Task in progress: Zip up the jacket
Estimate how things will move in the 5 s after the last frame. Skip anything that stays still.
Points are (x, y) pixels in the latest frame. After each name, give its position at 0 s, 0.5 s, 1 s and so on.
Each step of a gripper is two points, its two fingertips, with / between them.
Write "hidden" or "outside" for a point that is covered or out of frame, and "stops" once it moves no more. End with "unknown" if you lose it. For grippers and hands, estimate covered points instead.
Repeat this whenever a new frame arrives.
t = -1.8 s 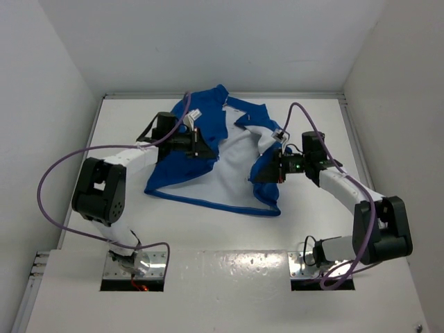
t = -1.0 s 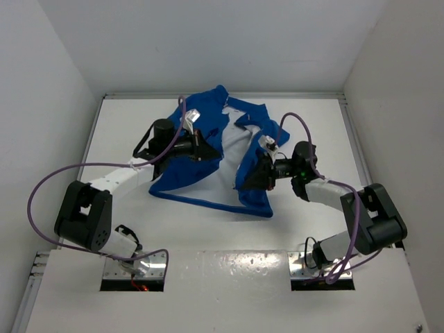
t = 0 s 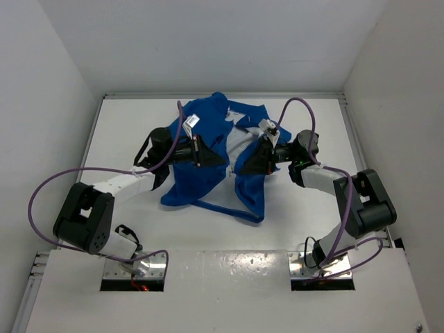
robot's left gripper: (226, 161)/(226, 161) (226, 161)/(226, 161) (227, 163)/(227, 163) (228, 165)/(228, 165) (227, 161)/(227, 161) (227, 162)/(227, 162) (227, 163)/(227, 163) (228, 173)/(228, 173) (227, 175)/(227, 175) (227, 178)/(227, 178) (226, 182)/(226, 182)
robot's right gripper: (238, 170)/(238, 170) (238, 170)/(238, 170) (238, 170)/(238, 170) (238, 169)/(238, 169) (238, 169)/(238, 169) (238, 169)/(237, 169) (237, 168)/(237, 168) (237, 169)/(237, 168) (237, 170)/(236, 168) (235, 182)/(233, 176) (244, 174)/(244, 170)

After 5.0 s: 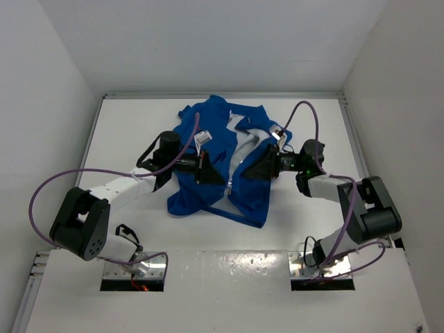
robot's left gripper: (226, 182)/(226, 182) (223, 195)/(223, 195) (212, 201)/(212, 201) (209, 204)/(209, 204) (210, 204)/(210, 204) (214, 205)/(214, 205) stops
robot's right gripper: (244, 174)/(244, 170) (249, 186)/(250, 181) (251, 194)/(252, 193) (239, 200)/(239, 200) (243, 187)/(244, 187) (255, 187)/(259, 185) (235, 210)/(235, 206) (223, 216)/(222, 211) (220, 214)/(218, 209) (218, 214)/(217, 210) (218, 211)/(218, 211)

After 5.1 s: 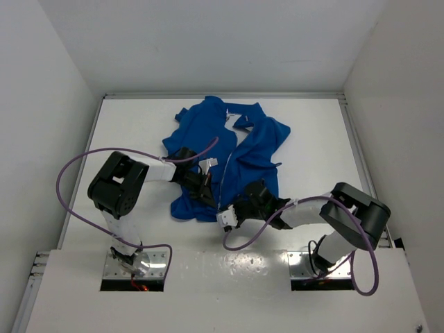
blue zip-up jacket: (223, 160) (223, 160) (223, 160) (223, 160) (223, 160) (223, 160) (223, 160) (229, 161) (230, 160) (220, 160) (210, 162)
robot's left gripper: (216, 207)/(216, 207) (216, 208)/(216, 208) (215, 207)/(215, 207) (215, 205)/(215, 205) (215, 204)/(215, 204) (215, 202)/(215, 202) (216, 204)/(216, 204) (198, 186)/(198, 186) (165, 179)/(165, 179) (148, 168)/(153, 170) (154, 114)/(176, 122)
robot's right gripper: (220, 210)/(220, 209) (222, 208)/(222, 208) (221, 199)/(221, 198) (221, 193)/(221, 193) (226, 183)/(226, 183) (238, 160)/(238, 160) (256, 127)/(256, 127) (262, 114)/(262, 114) (282, 110)/(282, 110) (320, 112)/(324, 111) (302, 116)/(320, 109)

